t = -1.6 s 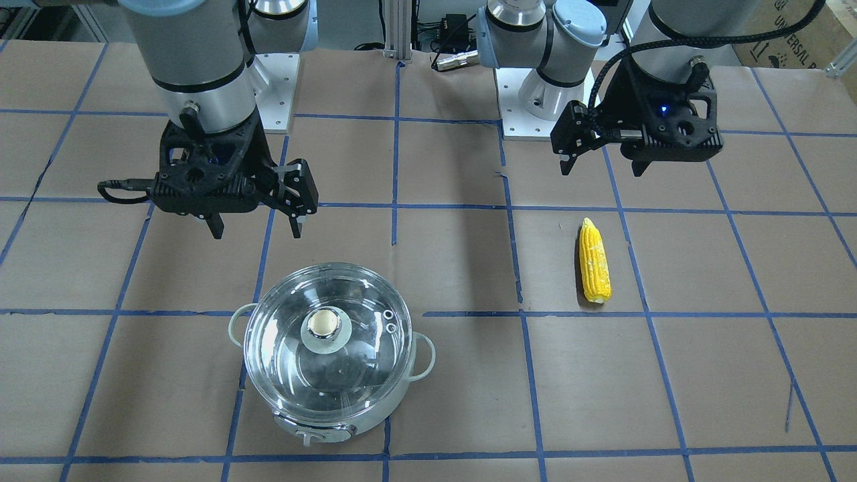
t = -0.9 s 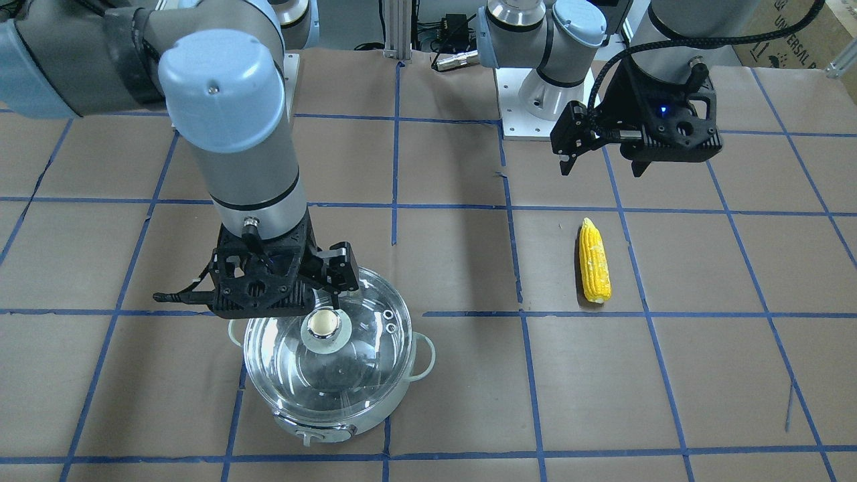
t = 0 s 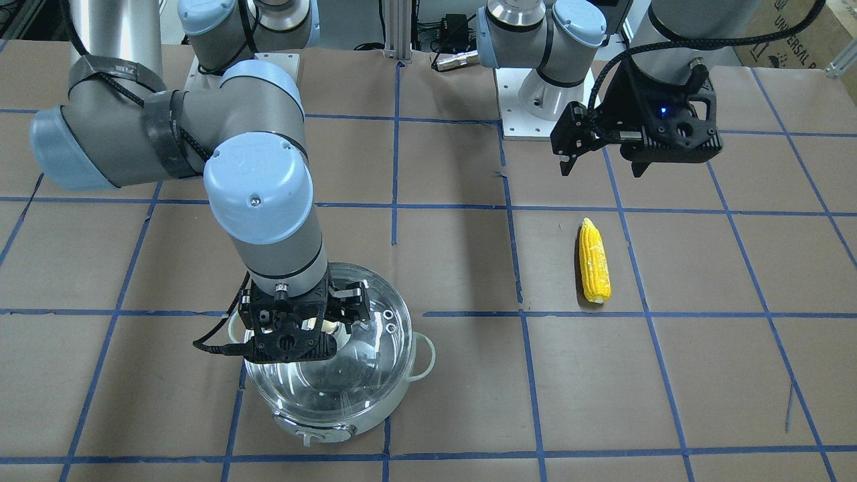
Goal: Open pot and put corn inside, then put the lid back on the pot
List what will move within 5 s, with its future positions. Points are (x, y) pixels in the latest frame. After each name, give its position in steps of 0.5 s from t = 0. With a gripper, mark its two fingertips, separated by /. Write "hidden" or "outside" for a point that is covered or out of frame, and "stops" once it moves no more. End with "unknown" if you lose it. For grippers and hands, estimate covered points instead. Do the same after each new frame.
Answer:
glass pot lid with knob: (328, 339) (328, 339) (328, 339) (328, 339) (321, 331) (296, 317) (198, 293) (100, 270) (28, 256) (25, 268) (21, 279)
yellow corn cob: (593, 261) (593, 261) (593, 261) (593, 261) (593, 261) (593, 261) (593, 261) (593, 261) (588, 264) (571, 273) (554, 283)
robot's left gripper: (631, 172)/(566, 171) (631, 173)/(565, 171) (631, 173)/(565, 171) (630, 173)/(565, 171) (633, 171)/(567, 169) (625, 187)/(563, 182) (630, 227)/(579, 224) (612, 264)/(568, 261) (612, 272)/(576, 269) (603, 276)/(583, 273) (595, 285)/(573, 283)
robot's right gripper: (340, 333)/(277, 335) (343, 336)/(283, 339) (348, 333)/(295, 337) (338, 334)/(304, 336) (334, 335)/(300, 337) (314, 302)/(274, 305) (187, 260)/(138, 264) (43, 215)/outside (2, 244)/outside outside (3, 272)/outside

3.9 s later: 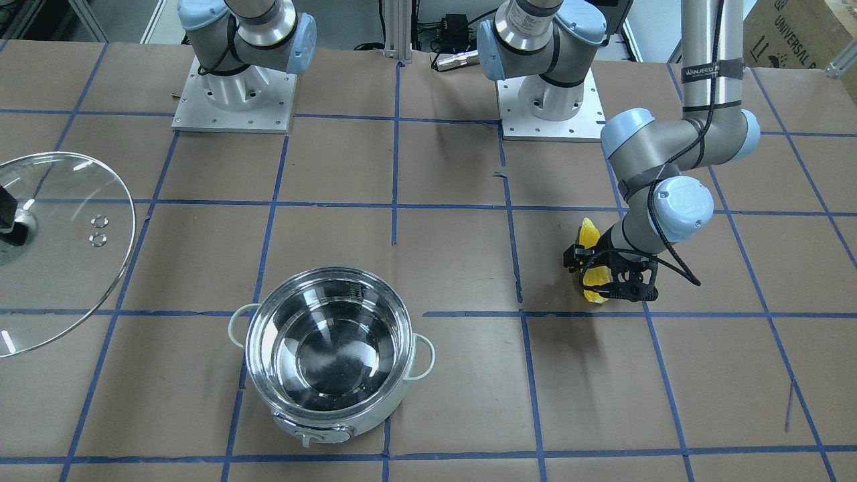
glass pot lid with knob: (29, 253) (26, 264) (22, 276) (18, 285) (16, 286) (14, 287) (13, 287) (16, 291) (24, 298) (33, 305) (88, 317)
yellow corn cob: (593, 261) (576, 270) (559, 280) (544, 288) hidden hidden (323, 356) stops
robot's left gripper: (612, 271)/(571, 268) (604, 274)/(584, 272) (602, 281)/(581, 279) (538, 307)/(520, 305) (400, 331)/(383, 330) (361, 350)/(344, 349) (384, 354)/(326, 351) (467, 346)/(402, 342) (586, 246)/(520, 240) (627, 151)/(560, 147) (628, 144)/(561, 140)
robot's right gripper: (9, 236)/outside outside (3, 272)/outside (1, 270)/outside outside outside outside outside (1, 282)/outside (6, 284)/outside (78, 300)/(31, 300)

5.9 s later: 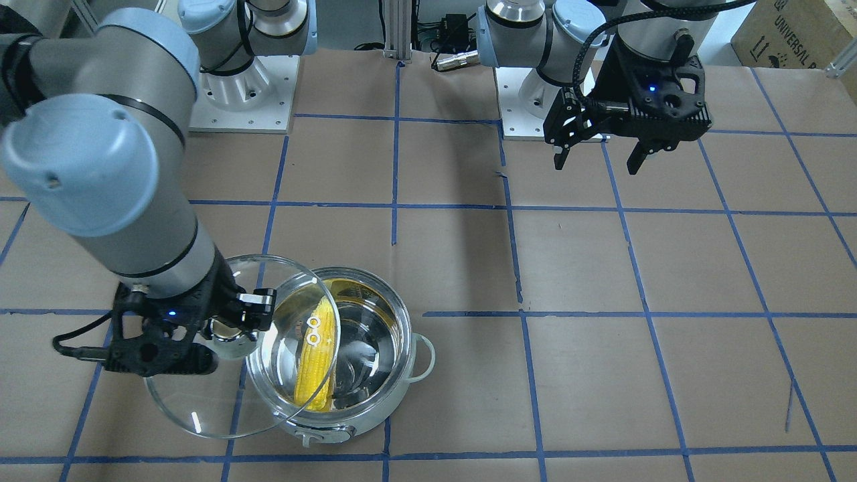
glass pot lid with knob: (241, 345) (278, 333) (308, 323) (320, 319) (322, 325) (324, 330) (326, 334) (327, 336) stops
robot's left gripper: (627, 170)/(560, 166) (644, 166)/(576, 164) stops
robot's right gripper: (244, 336)/(204, 334) (293, 324)/(257, 321) (315, 317)/(281, 314) (328, 314)/(294, 311) (330, 323)/(296, 320) (330, 330)/(296, 327) (331, 330)/(298, 327) (334, 333)/(301, 329) (336, 340)/(302, 337) (336, 340)/(302, 337) (344, 337)/(293, 333)

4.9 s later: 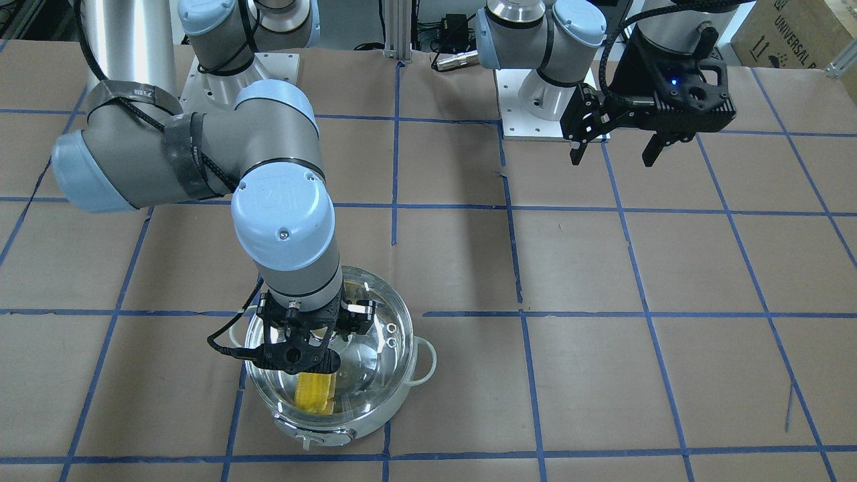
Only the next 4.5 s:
robot's right gripper: (338, 339)/(300, 335) (333, 335)/(266, 328) (219, 268)/(140, 252) (216, 168)/(144, 156) (227, 179)/(154, 172) (229, 201)/(157, 195) (221, 221)/(146, 214) (232, 219)/(158, 212) (241, 204)/(170, 198) (241, 202)/(169, 196)

